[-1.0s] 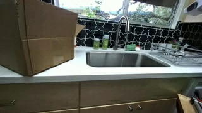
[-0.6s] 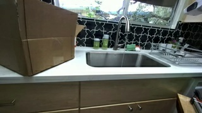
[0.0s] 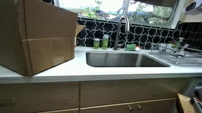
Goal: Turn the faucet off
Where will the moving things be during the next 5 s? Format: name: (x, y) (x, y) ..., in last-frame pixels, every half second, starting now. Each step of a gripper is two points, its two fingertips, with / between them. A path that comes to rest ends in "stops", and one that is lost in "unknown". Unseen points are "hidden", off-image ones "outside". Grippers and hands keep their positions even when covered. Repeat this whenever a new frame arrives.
gripper: outside (187, 40)/(185, 36) (177, 31)/(171, 26) (175, 31)/(169, 26) (175, 32)/(168, 26) (172, 30)/(164, 26) (164, 30)/(156, 25) (161, 29)/(154, 25) (153, 32)/(145, 29) (142, 38)/(135, 35) (135, 39)/(130, 36)

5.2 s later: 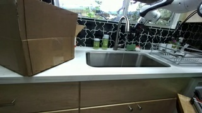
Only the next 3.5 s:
gripper: (133, 39)/(128, 37) (130, 40)/(126, 39) (129, 41)/(124, 39) (127, 40)/(123, 39) (127, 41)/(123, 39) (132, 39)/(128, 37) (146, 37)/(141, 32) (159, 31)/(152, 25)

